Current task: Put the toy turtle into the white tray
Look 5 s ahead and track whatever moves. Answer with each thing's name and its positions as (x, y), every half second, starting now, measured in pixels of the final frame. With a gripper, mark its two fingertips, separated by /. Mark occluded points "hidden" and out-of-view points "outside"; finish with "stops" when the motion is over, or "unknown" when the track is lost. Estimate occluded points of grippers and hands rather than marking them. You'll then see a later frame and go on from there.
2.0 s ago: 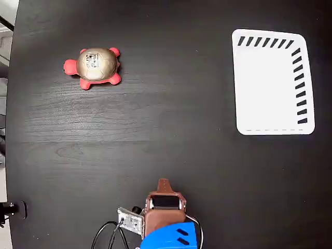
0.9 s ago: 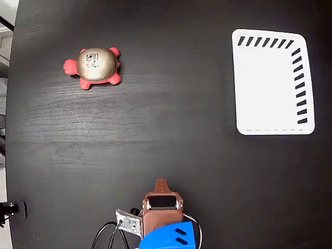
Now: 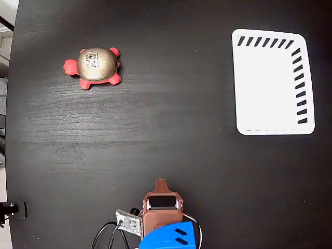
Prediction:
brown gripper on blue arm: (161, 180)/(161, 184) (158, 165)/(159, 171) (148, 130)/(149, 141) (131, 94)/(134, 119) (114, 59)/(118, 97) (97, 32)/(103, 83) (96, 30)/(102, 83) (95, 35)/(101, 86) (92, 38)/(98, 88) (93, 42)/(99, 89) (95, 49)/(99, 89)

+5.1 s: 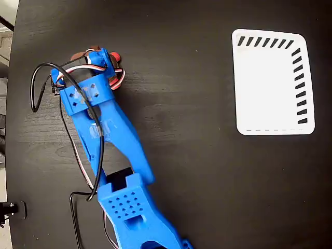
red toy turtle with gold shell: (94, 71) (93, 74) (93, 76) (96, 78) (142, 79) (224, 81) (283, 80) (284, 75) (282, 75) (276, 78) (273, 88)
brown gripper on blue arm: (95, 50)/(99, 89) (94, 55)/(98, 89) (93, 58)/(97, 90) (97, 60)/(100, 94) (149, 63)/(142, 96) (238, 69)/(216, 98) (304, 73)/(271, 98) (302, 68)/(272, 91) (299, 67)/(271, 89) (297, 66)/(266, 92) (299, 64)/(265, 91)

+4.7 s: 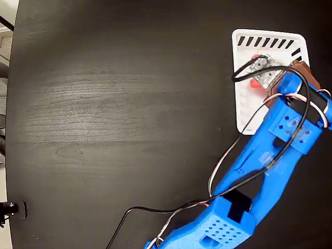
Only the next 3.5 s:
red toy turtle with gold shell: (275, 79) (271, 96) hidden (270, 102) stops
brown gripper on blue arm: (301, 64)/(267, 92) (297, 63)/(264, 91) (279, 65)/(250, 93) (210, 83)/(198, 108) (163, 132)/(163, 145) (165, 167)/(166, 173) (168, 179)/(168, 183) (168, 179)/(168, 184)

